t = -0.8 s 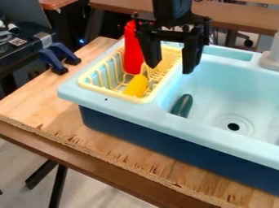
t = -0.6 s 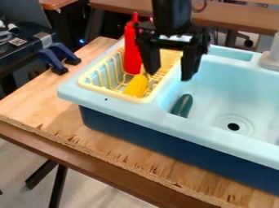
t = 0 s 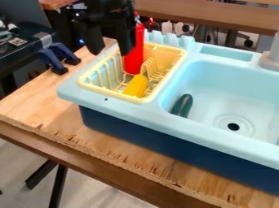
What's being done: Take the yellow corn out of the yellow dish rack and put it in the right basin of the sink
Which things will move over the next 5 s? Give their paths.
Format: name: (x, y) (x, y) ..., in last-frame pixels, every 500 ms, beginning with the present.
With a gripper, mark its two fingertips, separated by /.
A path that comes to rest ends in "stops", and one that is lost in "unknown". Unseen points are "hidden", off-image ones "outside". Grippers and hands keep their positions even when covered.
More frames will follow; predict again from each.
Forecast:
yellow corn: (135, 88) (135, 88) (135, 88) (135, 88) (134, 88) (132, 87) (151, 72) (197, 59) (221, 110) (235, 122) (249, 126)
black robot gripper: (97, 54)/(126, 55) (93, 62)/(122, 65) (100, 77)/(128, 80) (110, 89)/(138, 92) (117, 96)/(144, 99) (117, 96)/(141, 99) (137, 78)/(161, 84) (183, 64)/(208, 70) (206, 114)/(231, 123) (219, 125)/(244, 137) (226, 134)/(257, 146)

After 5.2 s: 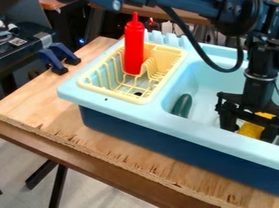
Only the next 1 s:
yellow corn: (254, 127) (240, 117) (242, 117)
black robot gripper: (228, 138)/(262, 149) (211, 115)/(248, 122) (197, 92)/(235, 99)

